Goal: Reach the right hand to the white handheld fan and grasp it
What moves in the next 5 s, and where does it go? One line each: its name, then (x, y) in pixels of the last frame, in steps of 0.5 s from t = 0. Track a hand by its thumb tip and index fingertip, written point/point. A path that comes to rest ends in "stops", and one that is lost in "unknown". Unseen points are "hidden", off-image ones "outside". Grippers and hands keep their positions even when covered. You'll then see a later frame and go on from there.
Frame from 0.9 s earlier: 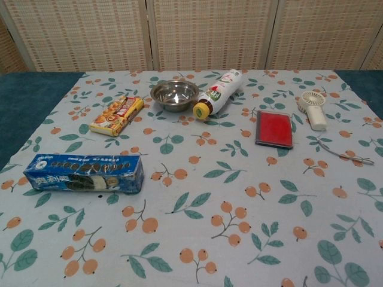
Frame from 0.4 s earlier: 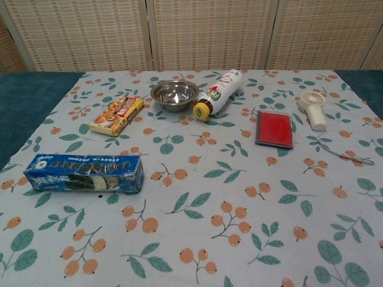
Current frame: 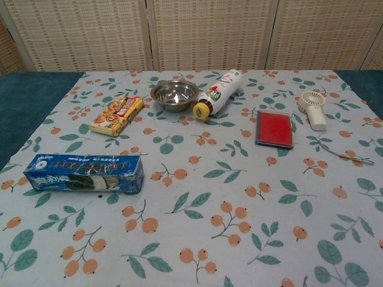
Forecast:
right robot hand: outside (382, 115)/(360, 93) (350, 119)/(330, 99) (341, 116)/(325, 98) (336, 116)/(323, 100) (335, 118)/(322, 103) (333, 119)/(320, 105) (331, 121)/(318, 106) stops

